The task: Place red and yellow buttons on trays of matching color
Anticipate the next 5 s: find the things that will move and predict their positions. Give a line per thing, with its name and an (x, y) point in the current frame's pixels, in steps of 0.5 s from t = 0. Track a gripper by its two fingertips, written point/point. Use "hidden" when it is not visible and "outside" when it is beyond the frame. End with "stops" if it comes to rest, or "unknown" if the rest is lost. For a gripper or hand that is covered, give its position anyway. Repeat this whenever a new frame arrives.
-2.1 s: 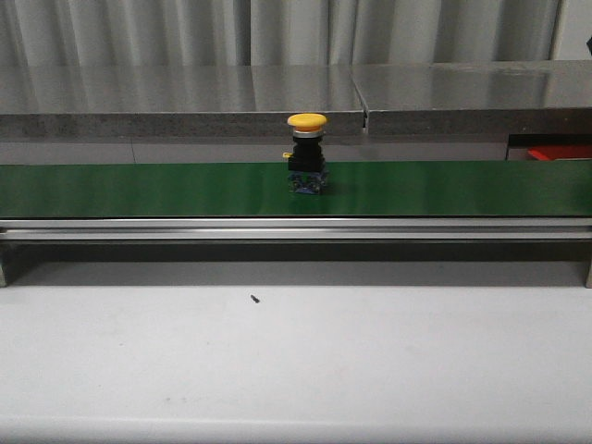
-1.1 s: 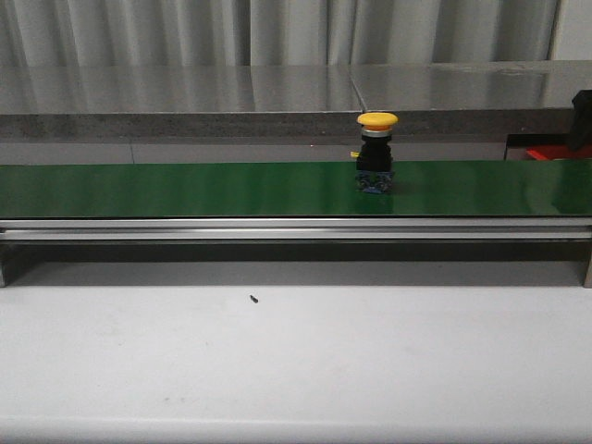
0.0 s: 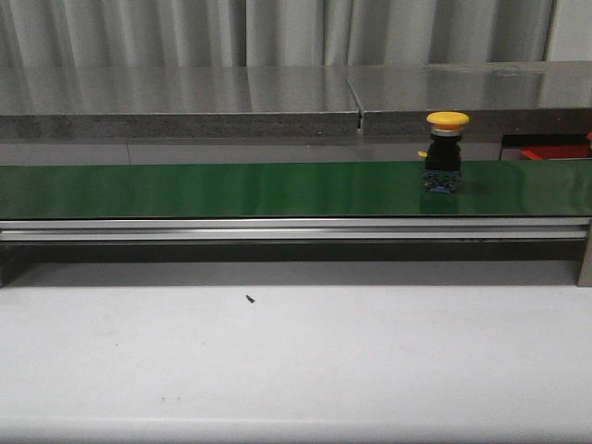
yellow push button: (445, 153) (487, 152) (519, 147) (551, 143) hidden hidden hidden hidden hidden hidden hidden
robot's right gripper: outside (549, 118)/outside (521, 155)/(578, 151) (532, 149)/(562, 147) outside outside outside outside outside outside outside

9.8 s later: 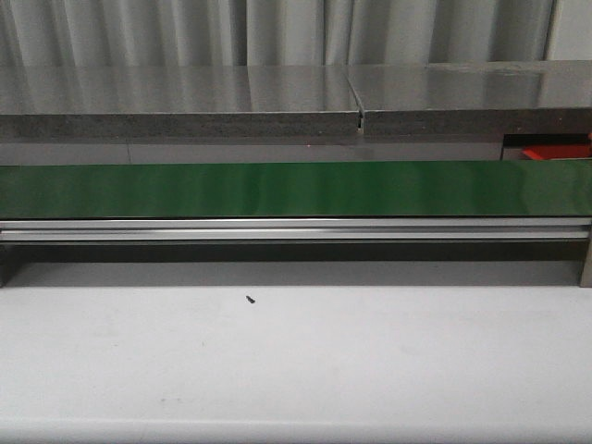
red push button: hidden hidden hidden hidden hidden hidden (8, 157) (28, 154) (56, 153) (87, 153) (118, 153)

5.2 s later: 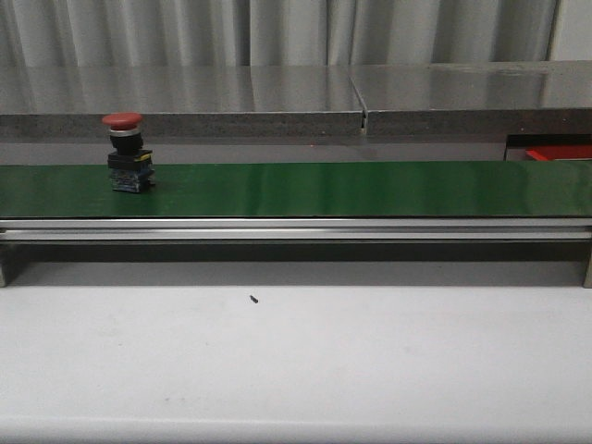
red push button: (129, 153) (161, 153) (193, 153) (226, 153) (256, 152) (289, 152) (321, 152) (352, 152) (383, 152) (415, 151) (448, 151)
yellow push button: hidden hidden hidden hidden (1, 159) (7, 154) (33, 154) (62, 154) (92, 153) (123, 153) (154, 153)

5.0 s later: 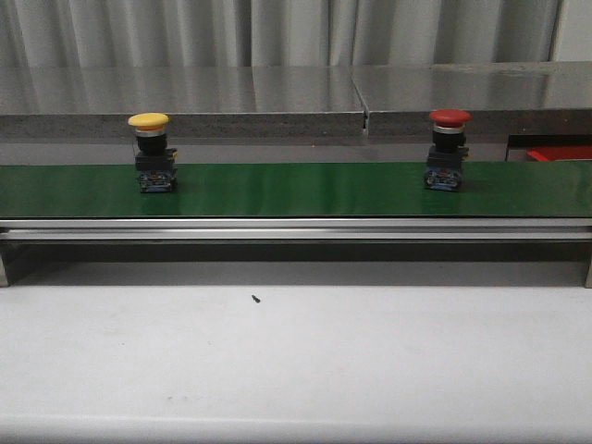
red push button: (448, 151) (480, 150) (513, 150) (533, 150) hidden hidden hidden hidden hidden hidden hidden
yellow push button: (154, 153) (185, 153) (216, 153) (248, 152) (281, 152) (314, 152) (346, 151) (378, 151) (410, 151) (440, 150) (472, 150)
robot's right gripper: outside outside (575, 116)/outside (524, 142)/(575, 138) (578, 106)/outside outside outside outside outside outside outside

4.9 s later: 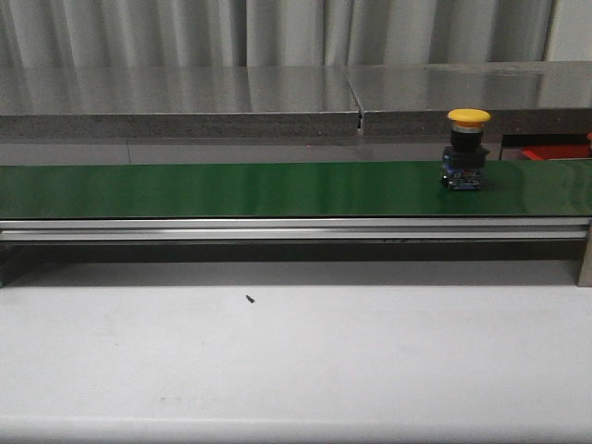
yellow push button: (465, 150) (497, 150) (534, 149) (566, 150) (586, 158) hidden hidden hidden hidden hidden hidden

